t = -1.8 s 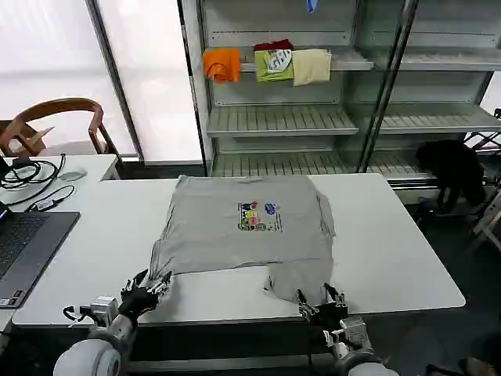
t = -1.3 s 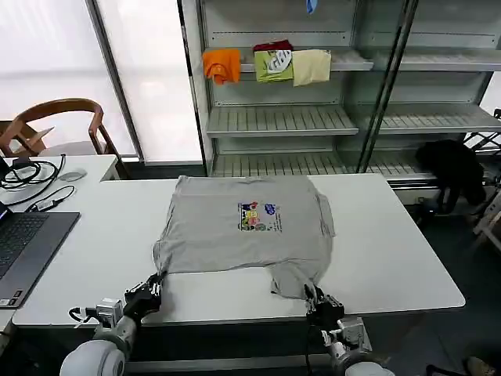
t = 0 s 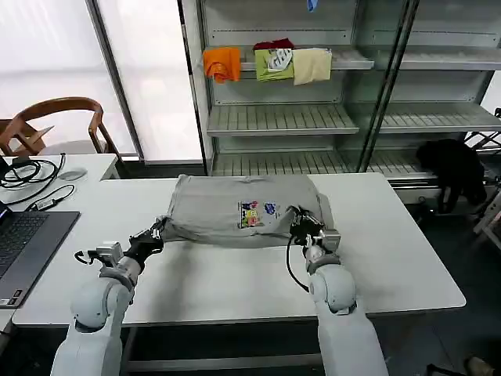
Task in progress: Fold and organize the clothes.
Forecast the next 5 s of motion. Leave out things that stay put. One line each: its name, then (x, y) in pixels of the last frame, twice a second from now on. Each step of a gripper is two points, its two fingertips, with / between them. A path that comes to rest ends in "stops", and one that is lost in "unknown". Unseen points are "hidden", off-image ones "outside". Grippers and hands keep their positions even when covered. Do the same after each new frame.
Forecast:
gray printed shirt: (247, 211) (247, 208) (247, 207) (247, 207) (247, 207) (247, 207) (247, 207) (247, 207) (247, 208) (246, 214) (240, 230)
robot's left gripper: (165, 219)/(165, 219) (170, 216)/(170, 216) (170, 214)/(171, 214) (158, 210)/(182, 214) (155, 209)/(179, 212) (155, 219)/(179, 223) (155, 224)/(179, 228) (168, 230)/(168, 230) (170, 233)/(170, 233) (162, 238)/(162, 238) (147, 261)/(147, 261)
robot's right gripper: (293, 202)/(293, 202) (295, 193)/(295, 193) (299, 192)/(299, 192) (287, 189)/(311, 187) (296, 178)/(320, 177) (308, 188)/(332, 188) (315, 216)/(339, 214) (321, 229)/(321, 229) (319, 232)/(319, 232) (320, 238)/(320, 238) (311, 253)/(311, 253)

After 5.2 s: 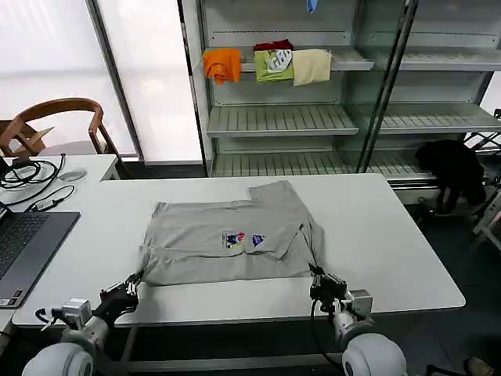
gray printed shirt: (236, 238) (231, 251) (229, 255) (229, 255) (229, 255) (229, 255) (228, 254) (227, 253) (224, 254) (221, 255) (222, 269)
robot's left gripper: (143, 273)/(143, 273) (128, 287)/(128, 287) (104, 289)/(134, 286) (108, 239)/(138, 239) (135, 206)/(160, 208) (139, 209)/(162, 212) (150, 217)/(151, 217) (154, 218)/(155, 218) (151, 203)/(151, 203) (145, 210)/(145, 210) (142, 230)/(142, 230)
robot's right gripper: (310, 263)/(310, 263) (312, 279)/(312, 279) (300, 280)/(328, 275) (290, 227)/(319, 221) (275, 194)/(298, 189) (274, 195)/(295, 190) (284, 199)/(284, 199) (280, 203)/(280, 203) (275, 193)/(275, 193) (276, 200)/(276, 200) (292, 228)/(292, 228)

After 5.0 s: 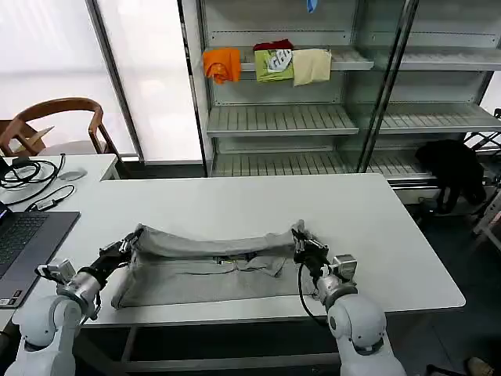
gray printed shirt: (222, 269) (223, 273) (223, 272) (223, 271) (224, 271) (200, 267) (121, 262) (157, 265) (165, 267) (170, 268) (173, 267)
robot's left gripper: (142, 230)/(142, 230) (132, 251)/(154, 253) (119, 262)/(145, 263) (130, 269)/(131, 269) (139, 269)/(139, 269) (112, 256)/(112, 256) (34, 226)/(34, 226) (121, 234)/(121, 234) (177, 248)/(177, 248) (187, 252)/(213, 256) (207, 259)/(232, 264)
robot's right gripper: (292, 228)/(292, 228) (289, 249)/(315, 244) (302, 242)/(328, 239) (297, 225)/(325, 222) (298, 223)/(325, 219) (301, 224)/(328, 221) (298, 230)/(324, 227) (304, 238)/(329, 234) (304, 242)/(329, 239) (301, 242)/(327, 239) (299, 242)/(325, 239)

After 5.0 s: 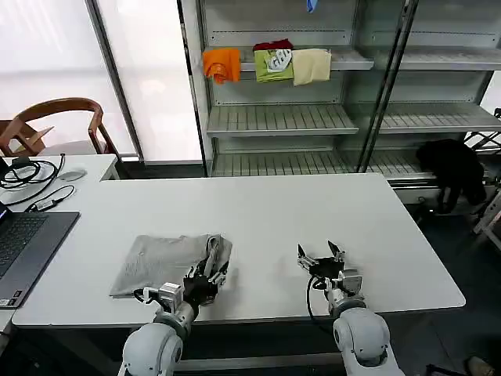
gray printed shirt: (173, 267) (173, 267) (173, 267) (173, 267) (173, 267) (173, 266) (93, 247) (56, 237) (108, 252) (169, 251) (201, 247)
robot's left gripper: (207, 259)/(232, 264) (158, 234)/(185, 236) (109, 246)/(136, 246) (119, 256)/(140, 256) (135, 261)/(136, 261) (136, 255)/(136, 255) (58, 226)/(58, 226) (32, 197)/(32, 197) (144, 238)/(145, 238) (215, 237)/(215, 237) (236, 227)/(261, 232)
robot's right gripper: (299, 242)/(325, 239) (294, 232)/(321, 227) (288, 227)/(315, 221) (288, 228)/(316, 222) (288, 227)/(315, 222) (290, 227)/(317, 223) (287, 228)/(314, 224) (294, 235)/(320, 232) (305, 240)/(331, 237) (303, 237)/(330, 234) (291, 234)/(317, 231)

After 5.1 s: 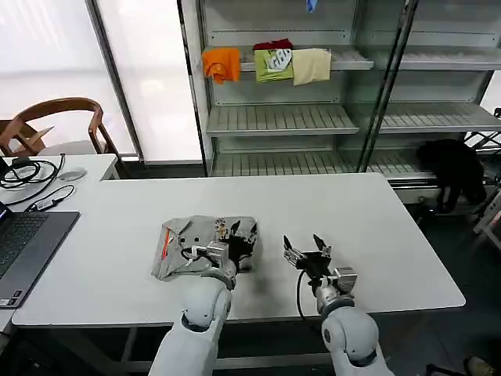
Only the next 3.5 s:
gray printed shirt: (207, 246) (208, 246) (209, 246) (219, 249) (234, 252) stops
robot's left gripper: (237, 224)/(262, 228) (193, 197)/(219, 197) (159, 201)/(186, 197) (149, 203)/(175, 199) (147, 210)/(173, 206) (135, 216)/(162, 214) (125, 230)/(153, 228) (129, 236)/(155, 234)
robot's right gripper: (287, 234)/(312, 232) (252, 240)/(269, 241) (248, 252)/(248, 252) (264, 254)/(264, 254) (269, 260)/(293, 261) (312, 244)/(340, 239) (338, 240)/(366, 235) (345, 242)/(374, 237)

